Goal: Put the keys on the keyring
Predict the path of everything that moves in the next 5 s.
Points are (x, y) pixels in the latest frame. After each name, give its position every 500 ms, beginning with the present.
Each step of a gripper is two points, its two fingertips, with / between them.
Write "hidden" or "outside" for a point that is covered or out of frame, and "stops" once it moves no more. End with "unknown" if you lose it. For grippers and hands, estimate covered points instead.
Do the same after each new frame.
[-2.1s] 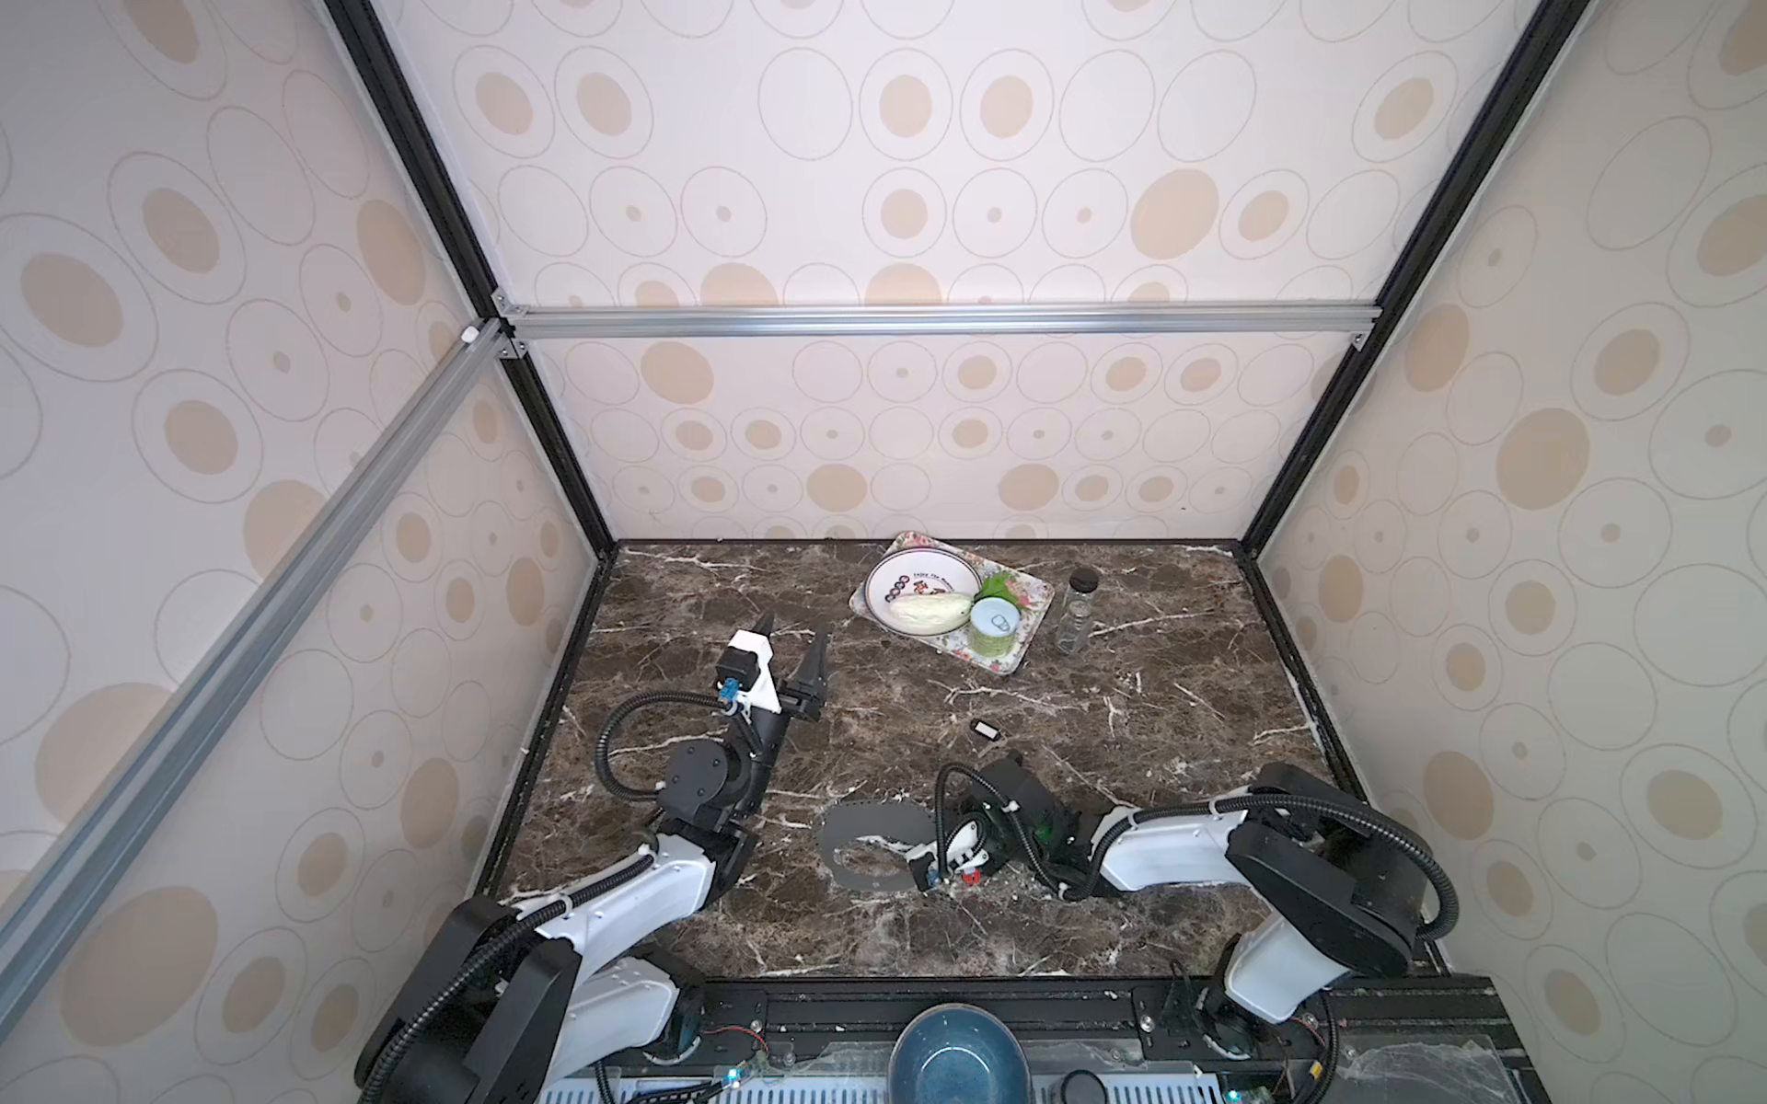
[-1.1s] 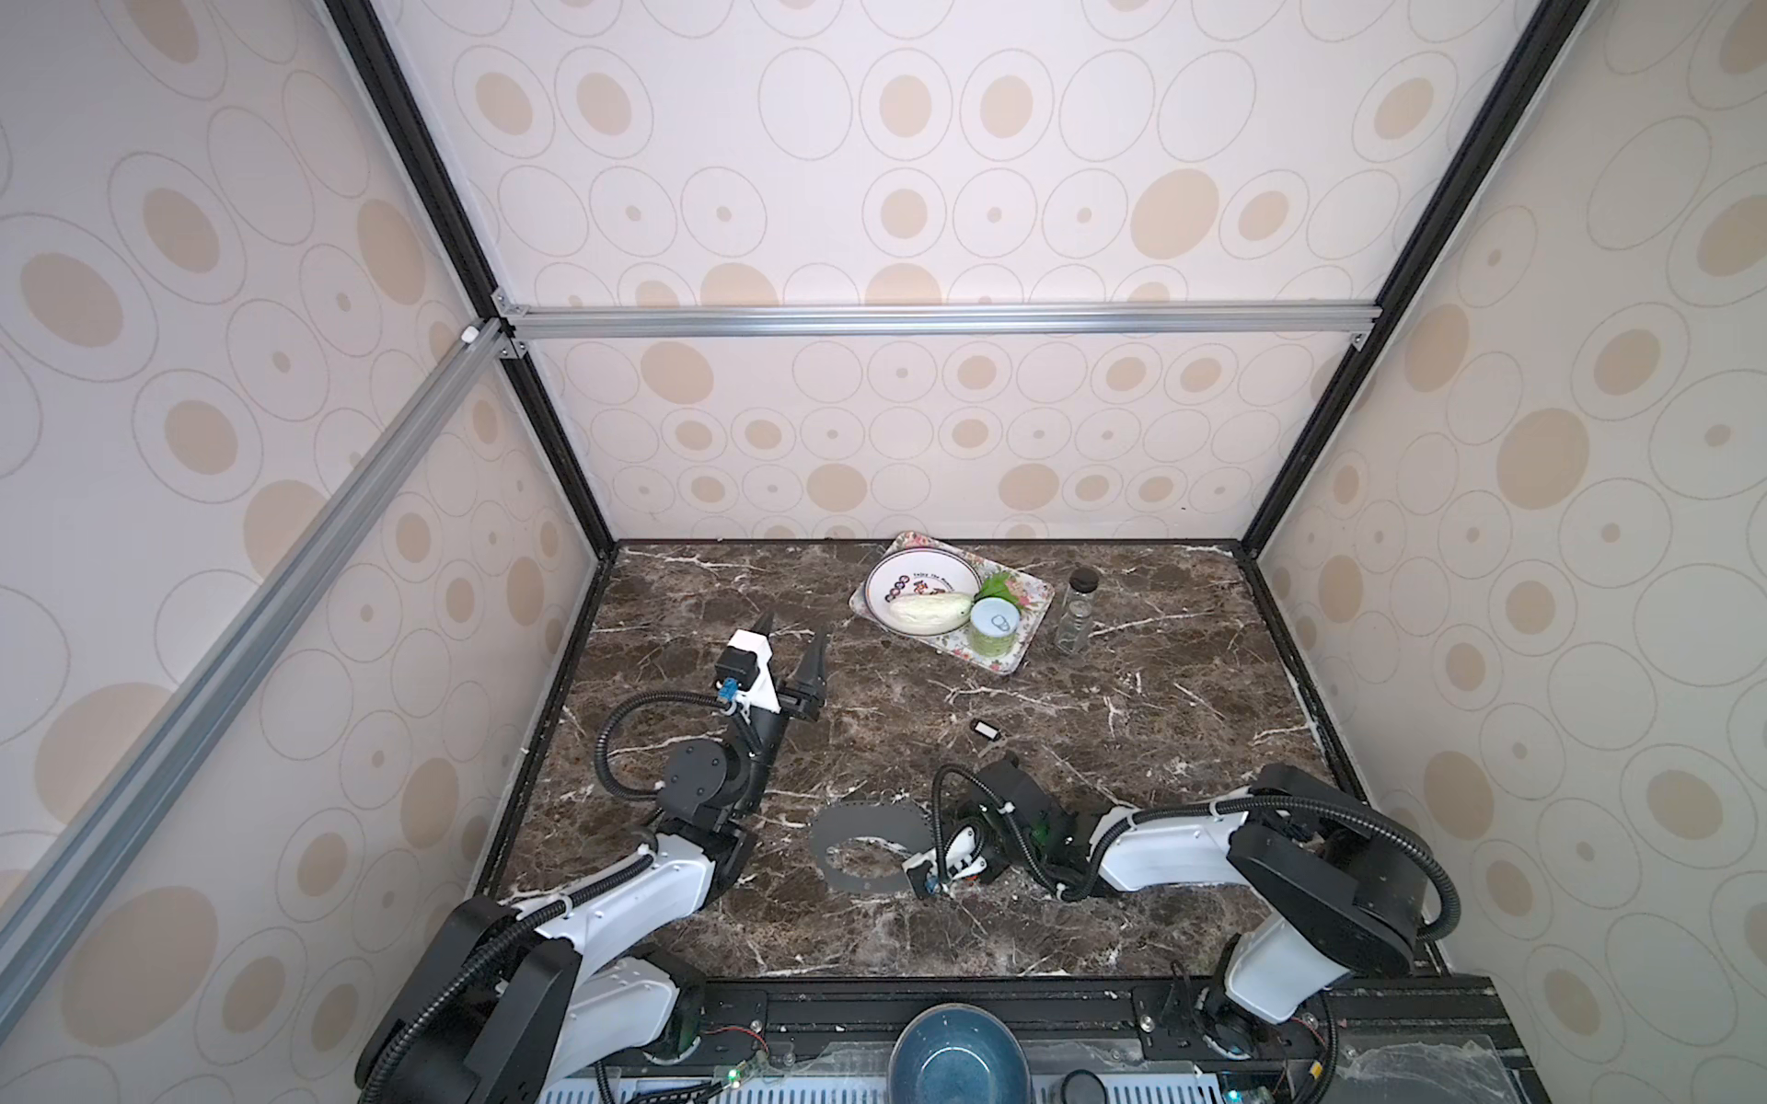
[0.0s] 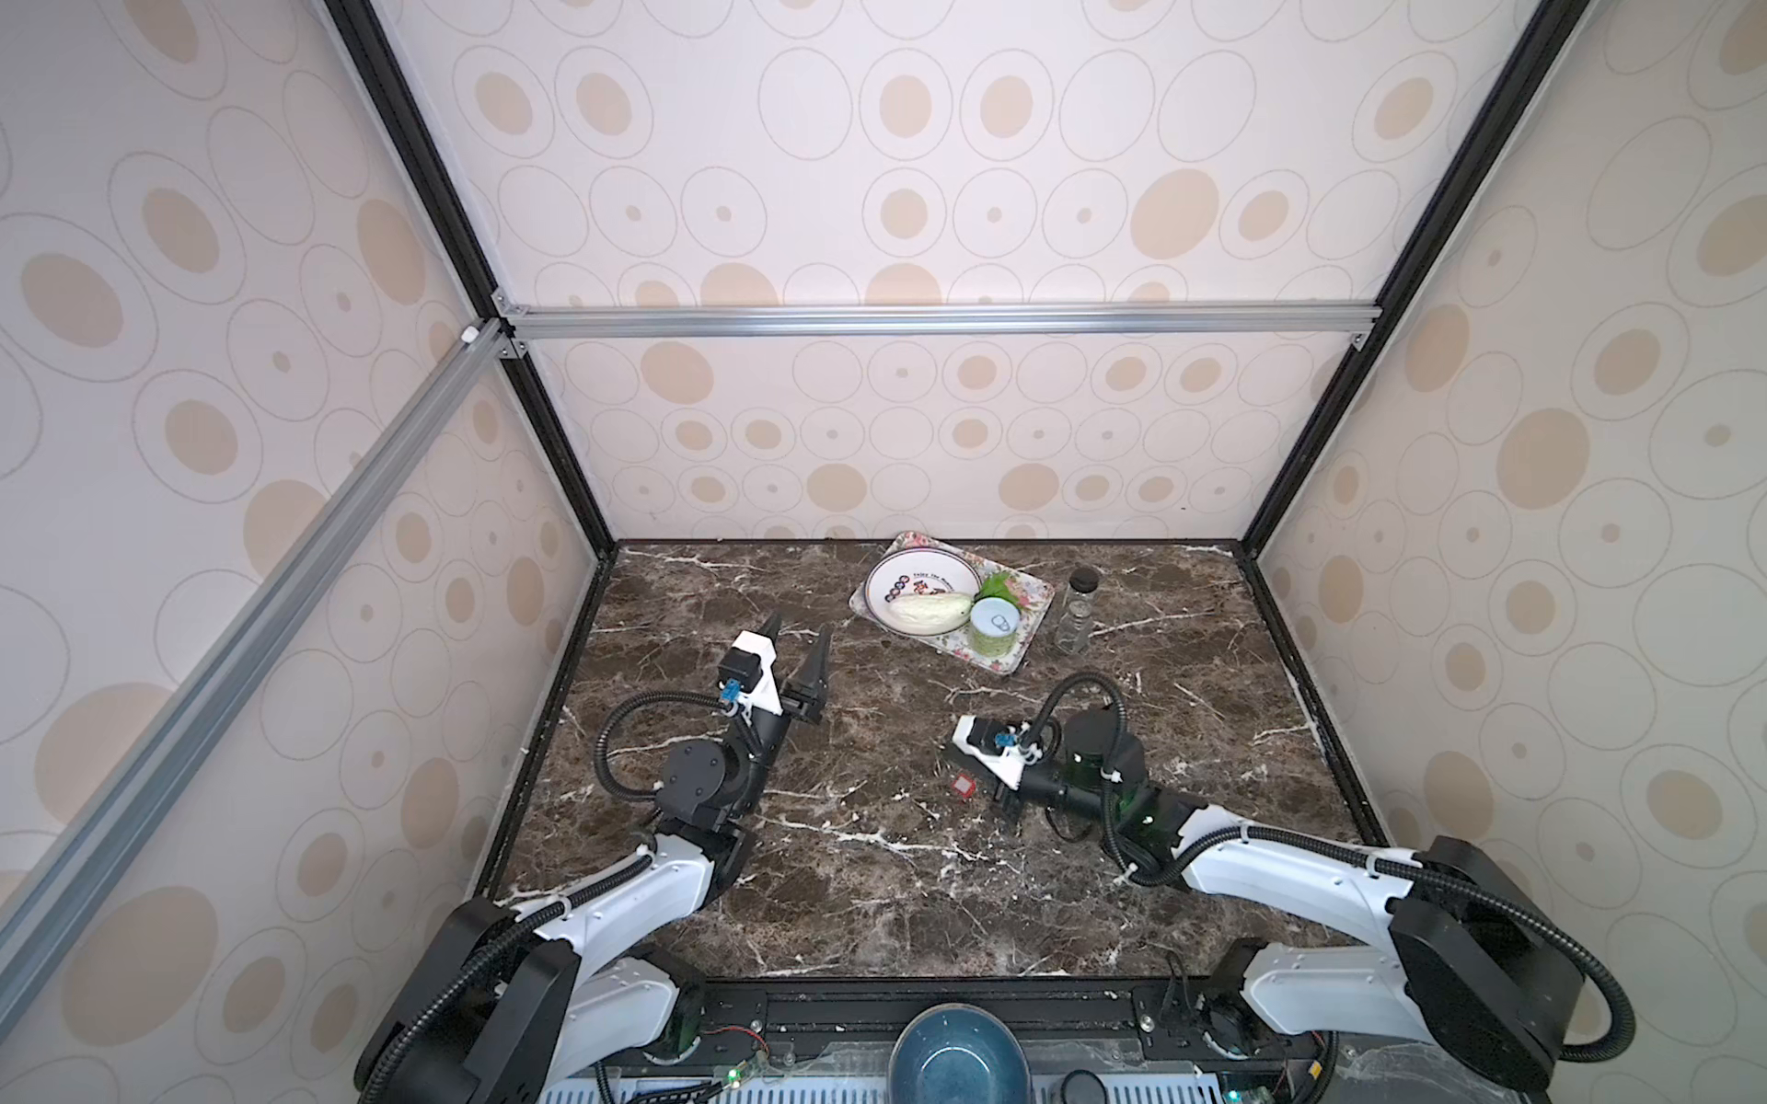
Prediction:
grey metal keyring plate: (953, 765) (944, 745) (975, 707) (973, 713) (972, 720) (968, 724) (965, 726) stops
key with red tag: (964, 787) (944, 773) (988, 734) (986, 737) (983, 740) (983, 742) (982, 742) (981, 742) stops
robot's left gripper: (786, 613)/(827, 626) (814, 612)/(850, 631) (863, 610)/(899, 644) (909, 624)/(938, 670) (939, 670)/(972, 722) (946, 690)/(975, 734) (956, 708)/(959, 713) (934, 686)/(957, 715) (955, 715)/(980, 748) (958, 724)/(959, 724) (961, 723)/(961, 723)
robot's right gripper: (944, 749)/(944, 749) (954, 736)/(954, 736) (979, 695)/(979, 695) (987, 695)/(987, 695) (986, 698)/(986, 698) (981, 704)/(981, 704) (971, 711)/(971, 711) (977, 707)/(977, 707) (982, 704)/(982, 704) (987, 706)/(987, 706) (1004, 707)/(1004, 707)

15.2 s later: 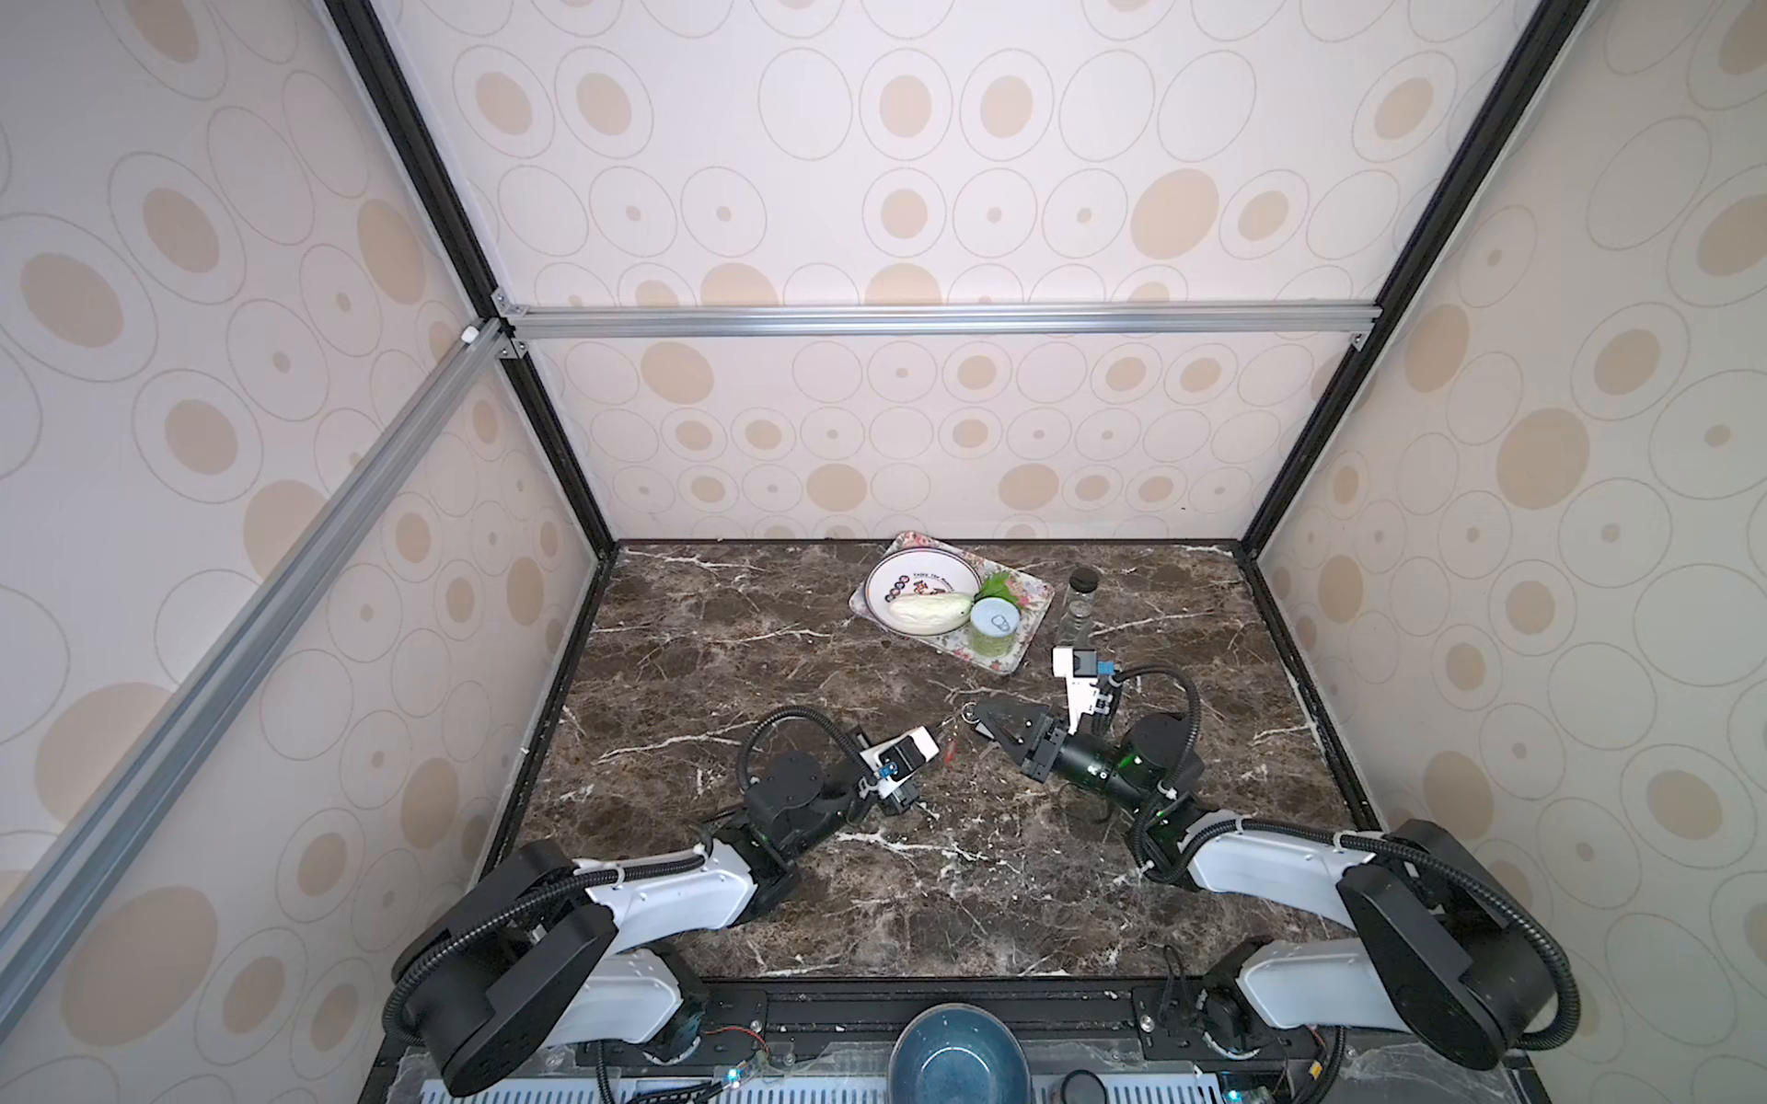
grey metal keyring plate: (933, 742) (933, 740) (958, 731) (972, 731) (974, 726) (972, 718) (972, 720) (965, 722) (960, 719) stops
key with red tag: (953, 748) (955, 751) (972, 756) (983, 762) (991, 755) (966, 751) (986, 752) (977, 755) stops
robot's left gripper: (943, 728)/(943, 728) (942, 729)/(949, 741) (880, 669)/(912, 706) (883, 613)/(913, 650) (895, 628)/(919, 661) (901, 634)/(923, 669) (905, 639)/(926, 674) (914, 639)/(933, 675) (916, 643)/(934, 681) (932, 674)/(940, 705) (942, 695)/(946, 719)

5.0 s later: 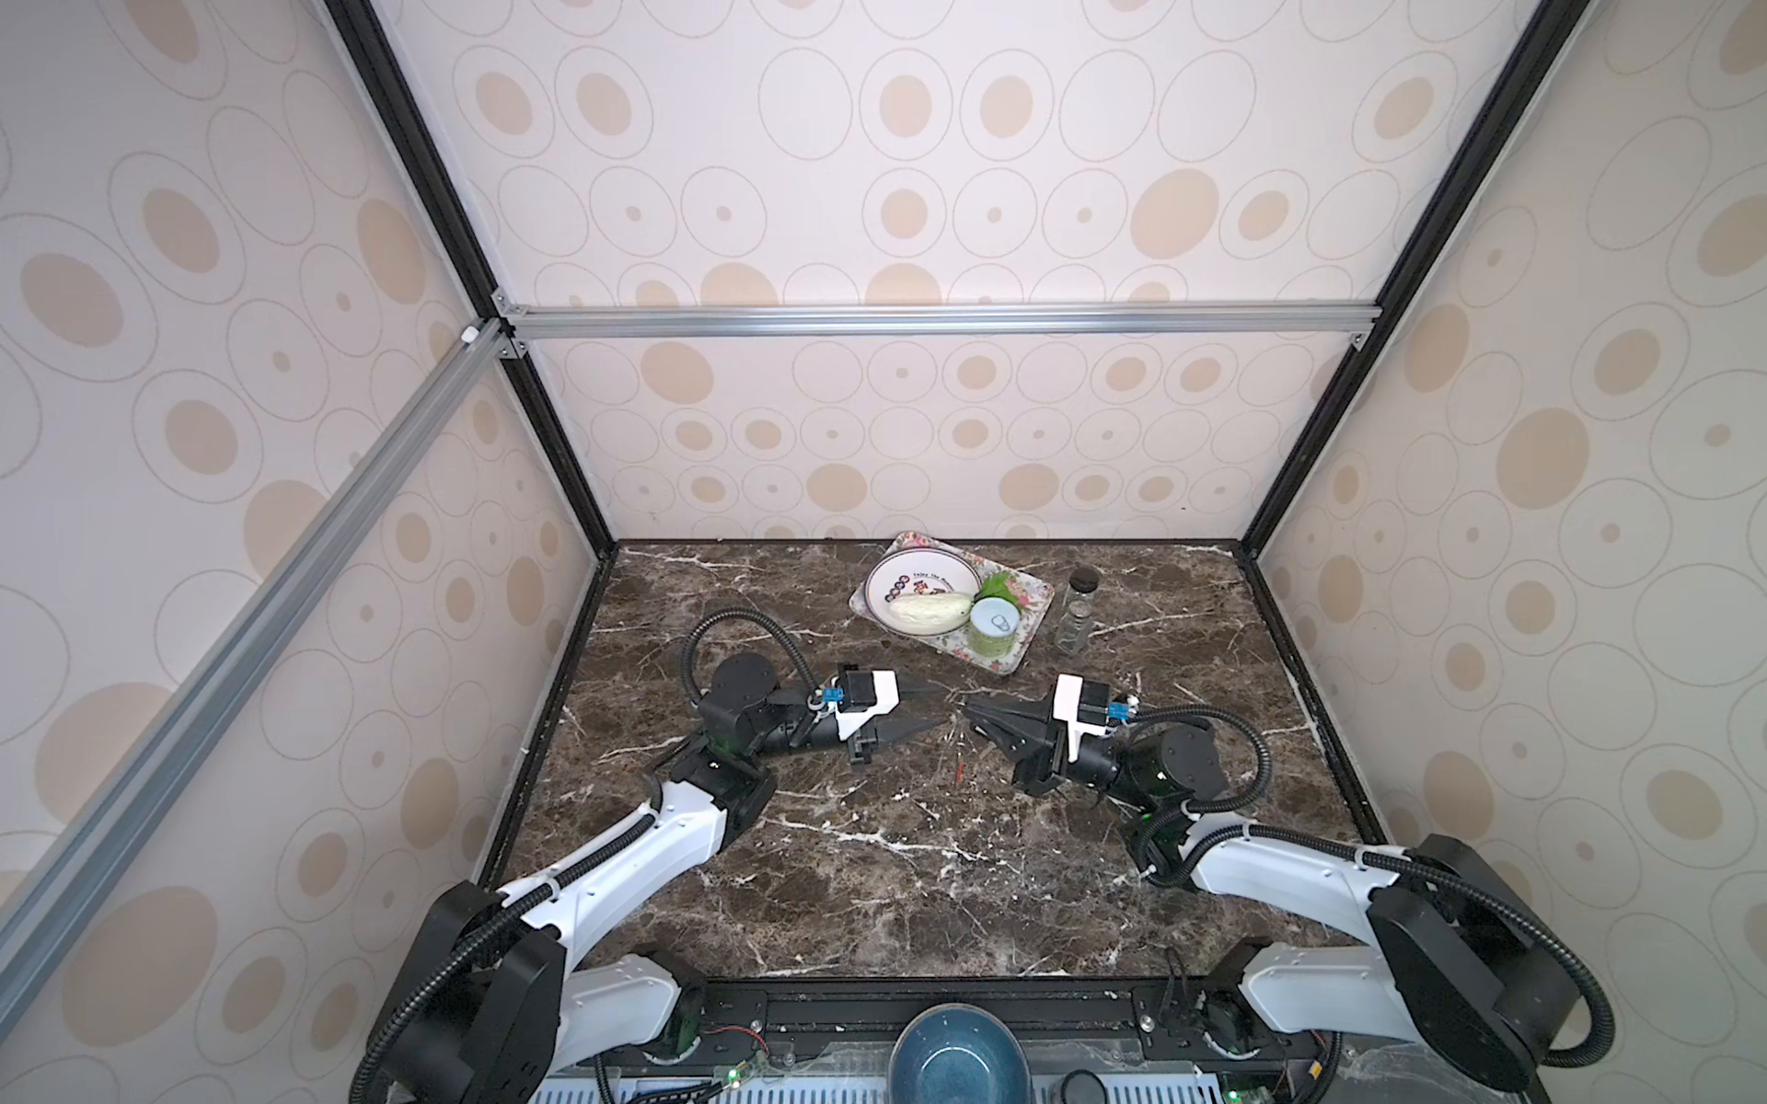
robot's left gripper: (942, 696)/(946, 719) (949, 709)/(950, 722) (951, 718)/(951, 719) (951, 710)/(951, 710) (948, 709)/(948, 710) (950, 720)/(950, 720) (955, 725)/(955, 726) (958, 726)/(958, 726) (952, 699)/(952, 700) (946, 690)/(946, 691) (946, 683)/(946, 684)
robot's right gripper: (967, 709)/(967, 709) (959, 712)/(959, 712) (958, 716)/(958, 716) (972, 741)/(986, 698) (1004, 711)/(1036, 679) (992, 718)/(1004, 701) (969, 729)/(975, 715) (962, 723)/(963, 722) (955, 698)/(955, 698) (947, 675)/(948, 674) (947, 674)/(950, 670)

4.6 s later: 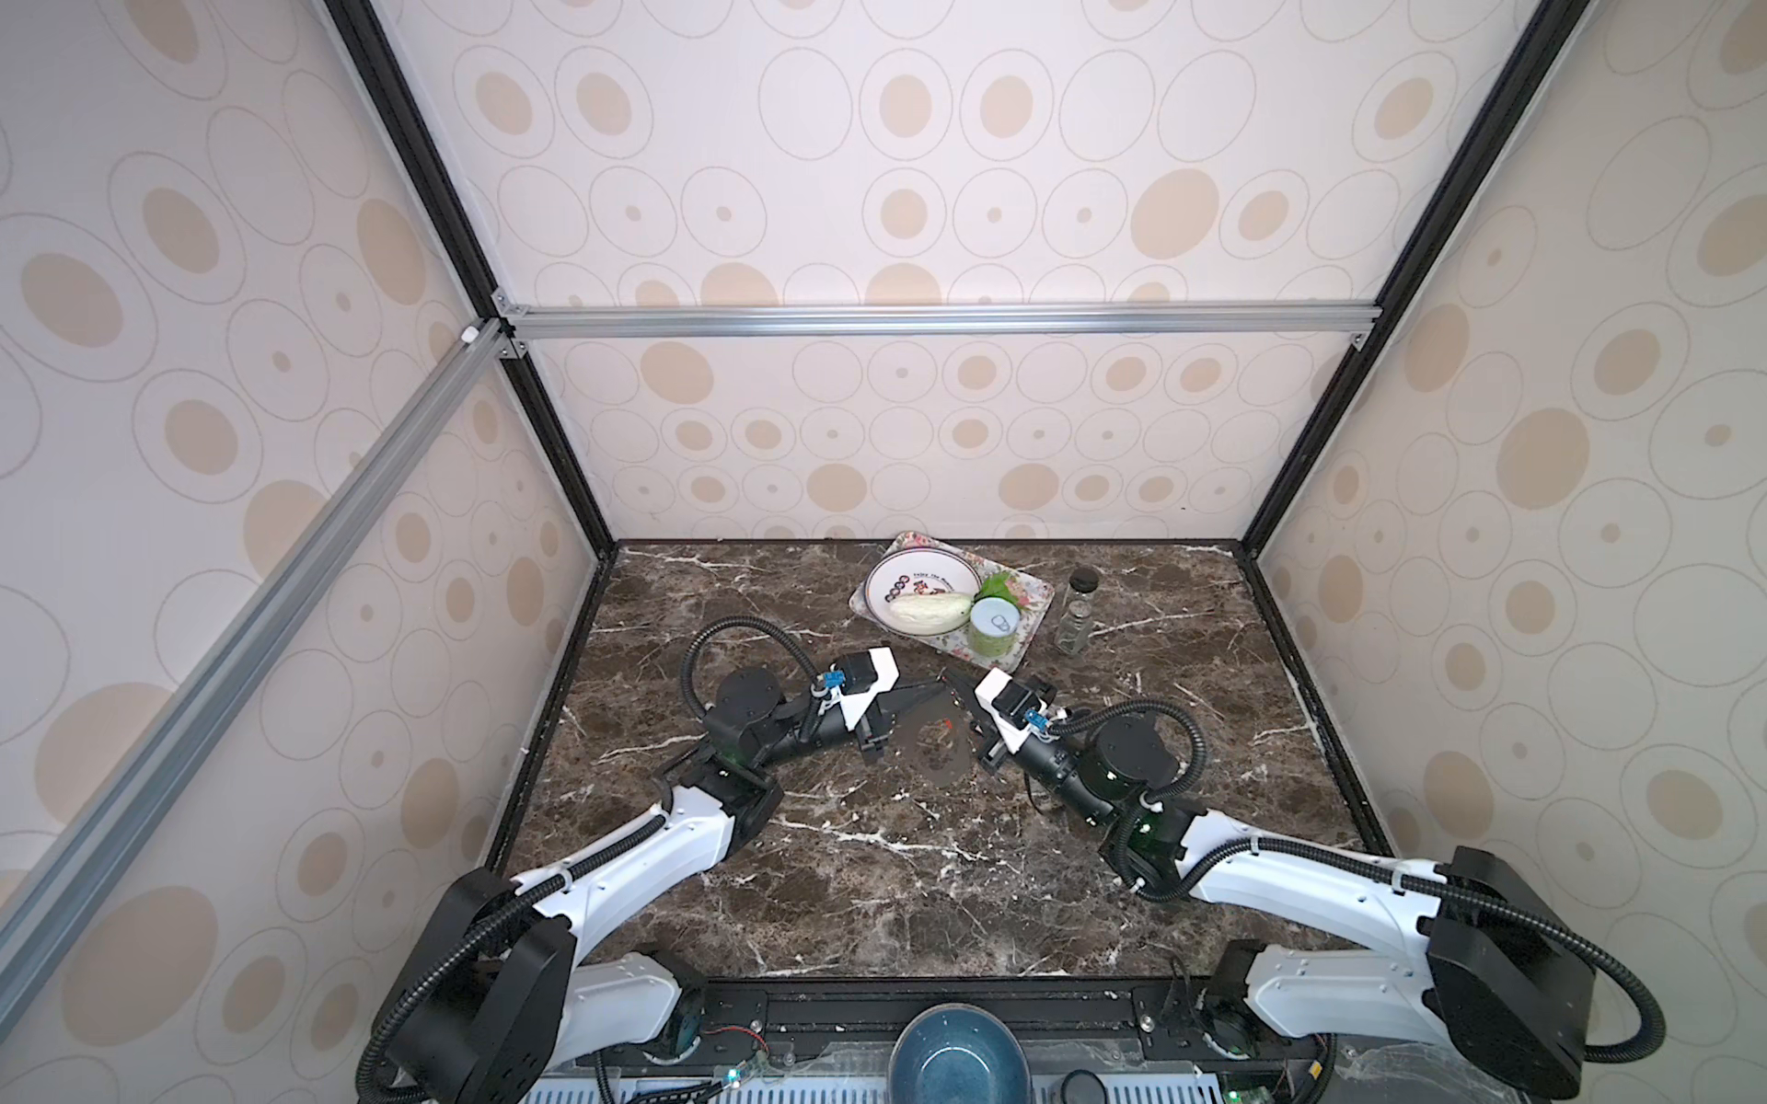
grey metal keyring plate: (925, 707) (927, 704) (922, 687) (919, 675) stops
key with red tag: (966, 731) (966, 731) (959, 706) (952, 693) stops
robot's left gripper: (946, 688)/(946, 688) (949, 685)/(949, 685) (941, 669)/(941, 669) (925, 643)/(925, 643) stops
robot's right gripper: (946, 672)/(947, 672) (952, 679)/(960, 671) (1012, 679)/(1057, 656) (1052, 715)/(1091, 710) (999, 741)/(1024, 735) (1003, 716)/(1029, 712) (983, 704)/(1017, 700) (991, 721)/(1020, 719) (991, 726)/(1008, 725) stops

